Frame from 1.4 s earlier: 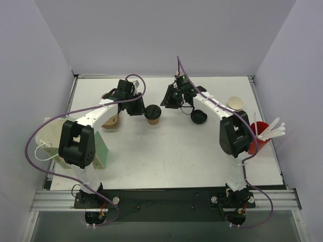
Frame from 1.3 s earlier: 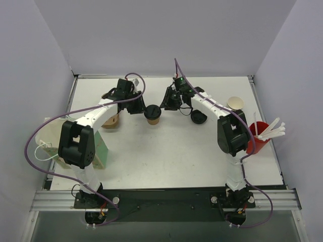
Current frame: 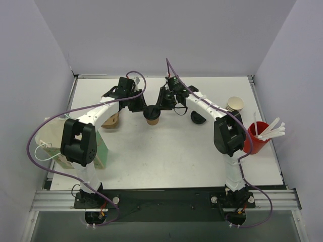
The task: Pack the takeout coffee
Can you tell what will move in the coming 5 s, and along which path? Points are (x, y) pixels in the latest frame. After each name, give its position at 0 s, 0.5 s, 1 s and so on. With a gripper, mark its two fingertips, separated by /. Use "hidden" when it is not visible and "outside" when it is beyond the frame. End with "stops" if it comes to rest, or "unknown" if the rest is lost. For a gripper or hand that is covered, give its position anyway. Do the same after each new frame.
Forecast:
left gripper: (148, 108)/(143, 111) (148, 108)/(143, 111) (147, 109)/(143, 112) (147, 109)/(143, 112) (146, 109)/(142, 112) (146, 108)/(142, 111) (145, 108)/(141, 111) (147, 107)/(143, 110) (145, 105)/(140, 107) (134, 102)/(128, 104) (132, 100)/(125, 103)
right gripper: (155, 106)/(160, 110) (156, 106)/(160, 110) (156, 106)/(160, 109) (156, 106)/(160, 109) (156, 106)/(160, 109) (156, 107)/(160, 109) (156, 107)/(160, 110) (157, 110)/(161, 114) (158, 110)/(167, 113) (146, 114)/(160, 114) (145, 116)/(161, 114)

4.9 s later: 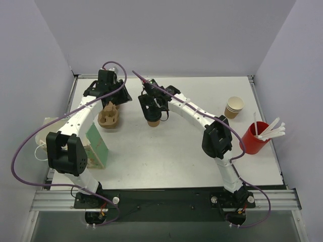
brown coffee cup with black lid: (153, 116) (153, 116) (153, 116) (162, 122) (187, 132) (204, 137) (209, 138) stops
left gripper: (132, 100)/(125, 103) (132, 101)/(125, 104) (133, 101)/(125, 104) (134, 102)/(127, 105) (136, 105)/(129, 107) (137, 106)/(130, 108) (138, 106)/(131, 108) (136, 106)/(128, 108) (128, 103)/(120, 106) (126, 102)/(118, 104) (126, 105)/(118, 106)
right gripper: (145, 116)/(161, 114) (144, 116)/(161, 114) (145, 116)/(161, 114) (154, 121)/(170, 120) (178, 130)/(196, 131) (195, 134)/(213, 137) (198, 135)/(218, 139) (198, 131)/(218, 134) (196, 120)/(213, 125) (189, 120)/(208, 124) (188, 120)/(206, 124)

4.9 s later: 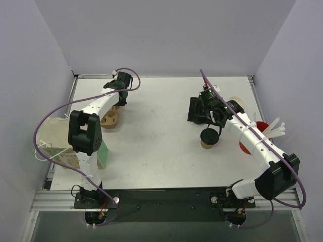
brown pulp cup carrier: (111, 109) (111, 109) (111, 109) (111, 109) (110, 108) (116, 106) (128, 105) (142, 110) (160, 131) (163, 135) (163, 135)
left gripper: (126, 104)/(118, 106) (125, 106)/(118, 108) (124, 106)/(118, 108) (124, 106)/(119, 108) (122, 105)/(118, 106) (129, 105)/(125, 106) (142, 106)/(138, 107) (158, 114)/(154, 114) (172, 133)/(167, 132) (160, 119)/(148, 119) (141, 107)/(129, 109)
right gripper: (188, 120)/(206, 124) (188, 120)/(206, 124) (188, 120)/(206, 124) (188, 120)/(206, 124) (187, 121)/(205, 124) (188, 120)/(206, 123) (190, 119)/(207, 122) (193, 116)/(209, 121) (196, 119)/(212, 124) (187, 123)/(202, 124) (168, 132)/(178, 128)

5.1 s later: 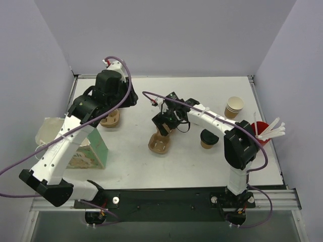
left gripper: (136, 104)/(125, 107) (130, 104)/(118, 107) (123, 104)/(112, 107) (116, 103)/(105, 107) (103, 104)/(93, 111) (82, 104)/(74, 118) (78, 112)/(68, 129) (77, 111)/(67, 131) (77, 108)/(66, 129) (77, 106)/(66, 128) (79, 106)/(66, 129)
right gripper: (163, 135)/(171, 129) (162, 137)/(170, 131) (161, 139)/(168, 133) (160, 141)/(167, 135) (161, 140)/(167, 135) (161, 137)/(167, 133) (160, 137)/(167, 133) (161, 137)/(167, 133) stops

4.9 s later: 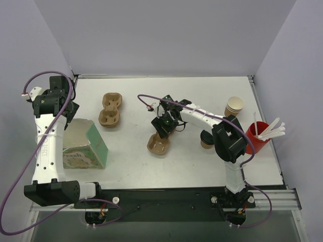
brown pulp cup carrier: (163, 136) (161, 139) (160, 139) (160, 136) (162, 129) (172, 113) (183, 103) (190, 103) stops
green printed paper bag: (73, 144) (73, 144) (73, 144) (74, 144) (80, 142) (101, 139) (124, 135) (129, 122) (128, 116) stops
left gripper: (79, 106)/(66, 129) (80, 106)/(66, 129) (80, 107)/(66, 130) (80, 110)/(67, 129) (87, 113)/(76, 124) (110, 117)/(97, 122) (134, 114)/(125, 115) (149, 108)/(142, 108) (151, 104)/(143, 102) (121, 90)/(112, 91) (118, 93)/(109, 94)
right gripper: (162, 138)/(170, 133) (160, 141)/(168, 136) (160, 142)/(166, 138) (160, 140)/(165, 137) (162, 133)/(167, 130) (172, 117)/(176, 115) (182, 108)/(186, 106) (188, 107)/(192, 106) stops

